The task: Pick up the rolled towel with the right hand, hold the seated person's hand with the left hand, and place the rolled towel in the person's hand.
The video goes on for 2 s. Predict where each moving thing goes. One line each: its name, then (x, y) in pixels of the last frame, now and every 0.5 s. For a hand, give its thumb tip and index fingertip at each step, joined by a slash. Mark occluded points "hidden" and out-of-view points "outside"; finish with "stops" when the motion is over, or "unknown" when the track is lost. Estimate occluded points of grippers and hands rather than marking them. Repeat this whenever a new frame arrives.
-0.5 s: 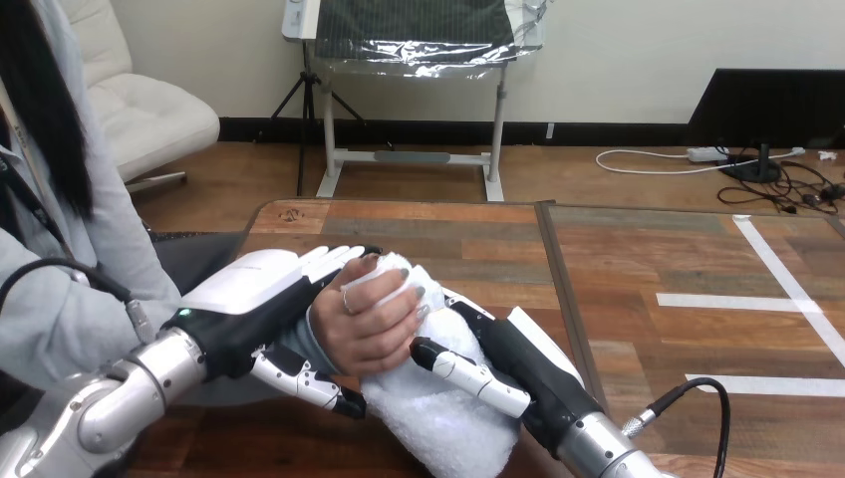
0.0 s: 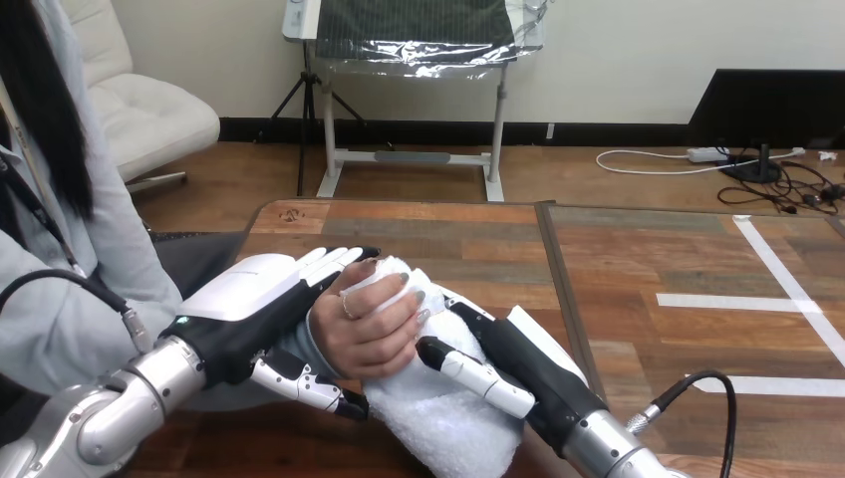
left robot hand: (366, 412)/(378, 252) (371, 412)/(378, 250) (371, 409)/(377, 243) (372, 406)/(376, 237) (372, 403)/(375, 231)
right robot hand: (420, 346)/(428, 289) (424, 350)/(430, 292) (426, 355)/(432, 294) (427, 360)/(433, 296) (429, 364)/(434, 298)

